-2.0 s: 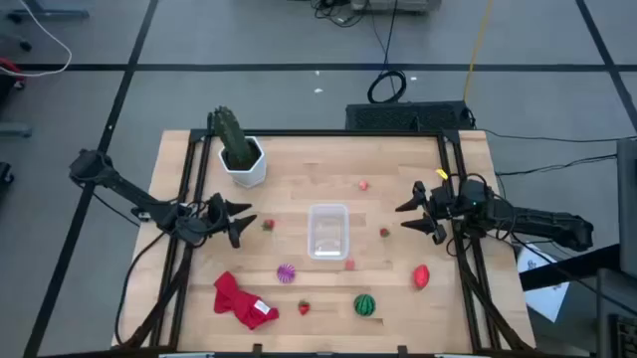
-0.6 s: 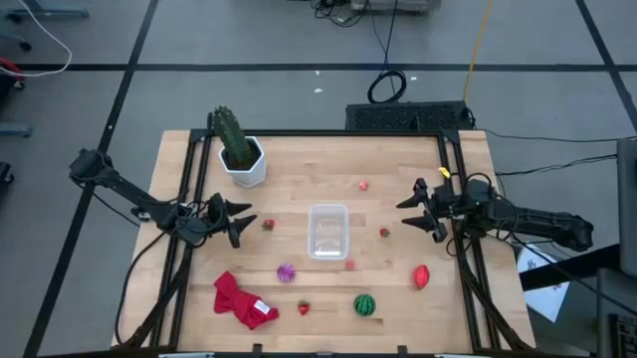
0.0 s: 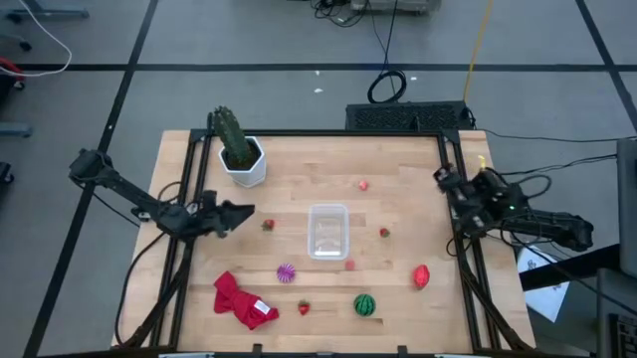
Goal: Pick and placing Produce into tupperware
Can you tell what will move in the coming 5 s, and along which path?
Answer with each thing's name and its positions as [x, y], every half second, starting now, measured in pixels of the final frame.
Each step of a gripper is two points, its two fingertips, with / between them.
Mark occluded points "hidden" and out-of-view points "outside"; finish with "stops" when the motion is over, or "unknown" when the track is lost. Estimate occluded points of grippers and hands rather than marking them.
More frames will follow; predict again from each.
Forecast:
robot's left gripper: [256, 209]/[255, 214] [234, 214]/[230, 228] [229, 221]/[225, 239] [232, 200]/[232, 217] [233, 192]/[235, 208] [264, 226]/[267, 243] [270, 260]/[275, 273] [279, 265]/[284, 278] [280, 268]/[286, 281] [279, 266]/[285, 279] [277, 260]/[287, 285]
robot's right gripper: [446, 202]/[436, 188] [451, 188]/[440, 170] [397, 189]/[389, 176] [383, 194]/[377, 182] [390, 185]/[382, 172] [417, 177]/[406, 160] [411, 172]/[401, 156] [406, 173]/[396, 157] [410, 174]/[398, 160] [414, 173]/[401, 159] [415, 175]/[402, 161]

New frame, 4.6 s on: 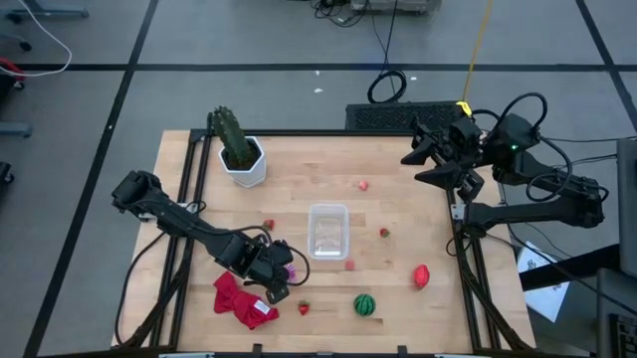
robot's left gripper: [279, 265]/[285, 280] [280, 265]/[289, 291] [281, 268]/[289, 290] [283, 268]/[293, 289] [286, 267]/[295, 285] [288, 264]/[298, 282] stops

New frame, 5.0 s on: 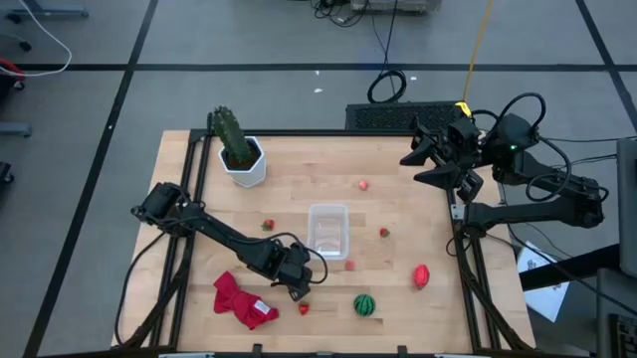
purple spiky ball: hidden hidden hidden [302, 252] [320, 233] [327, 230] [328, 231] [327, 233] [330, 235] [330, 236] hidden
robot's left gripper: [293, 265]/[301, 279] [292, 265]/[300, 279] [290, 264]/[298, 278] [301, 248]/[307, 264] [317, 223]/[322, 240] [319, 220]/[323, 237] [321, 223]/[325, 240] [323, 229]/[328, 244] [326, 227]/[331, 242] stops
robot's right gripper: [414, 176]/[401, 162] [414, 175]/[401, 162] [414, 175]/[401, 161] [410, 175]/[397, 162] [410, 175]/[397, 162] [412, 163]/[400, 149] [427, 135]/[418, 119] [426, 128]/[418, 112] stops

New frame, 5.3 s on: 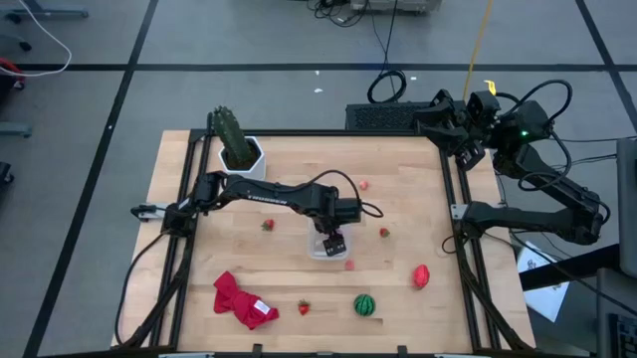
robot's left gripper: [329, 224]/[335, 242] [297, 196]/[306, 216] [258, 218]/[277, 231] [258, 227]/[280, 232] [259, 225]/[279, 228] [258, 224]/[278, 228] [259, 221]/[278, 227] [259, 223]/[278, 229] [260, 221]/[277, 225] [261, 221]/[277, 225] [264, 228]/[278, 230]
robot's right gripper: [423, 128]/[415, 113] [423, 128]/[414, 114] [428, 135]/[417, 121] [430, 138]/[419, 123] stops

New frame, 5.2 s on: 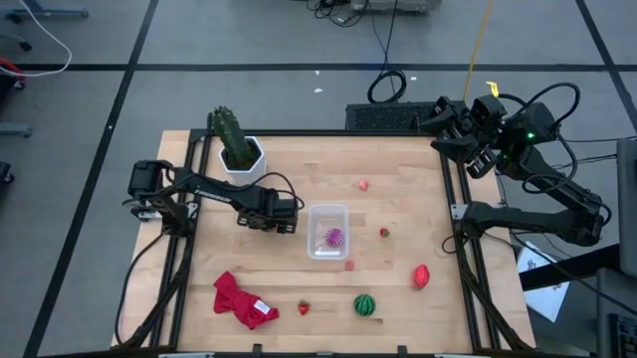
robot's left gripper: [264, 227]/[278, 230] [266, 227]/[277, 229] [273, 224]/[283, 226] [277, 225]/[287, 228] [271, 226]/[281, 231] [299, 215]/[308, 223] [314, 209]/[320, 219] [319, 215]/[324, 226] [323, 225]/[327, 235] [322, 221]/[326, 231] [318, 223]/[322, 233]
robot's right gripper: [431, 141]/[420, 126] [425, 140]/[414, 125] [423, 140]/[413, 125] [423, 140]/[413, 125] [423, 140]/[413, 125] [424, 140]/[413, 125] [423, 139]/[413, 123] [422, 126]/[414, 111] stops

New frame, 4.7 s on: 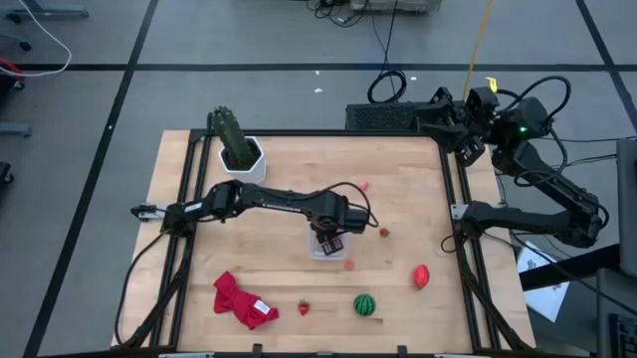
robot's left gripper: [317, 222]/[321, 232] [321, 223]/[325, 233] [321, 223]/[325, 233] [319, 222]/[324, 233] [319, 222]/[325, 236] [312, 219]/[320, 234] [277, 212]/[289, 226] [244, 226]/[258, 235] [245, 221]/[260, 230] [247, 217]/[262, 225] [248, 210]/[263, 217]
robot's right gripper: [423, 125]/[415, 111] [423, 125]/[415, 111] [423, 125]/[415, 111] [423, 125]/[415, 111] [423, 125]/[415, 111] [422, 127]/[414, 113] [437, 143]/[426, 126] [393, 166]/[391, 155] [387, 185]/[389, 177] [378, 182]/[380, 174] [382, 187]/[383, 176]

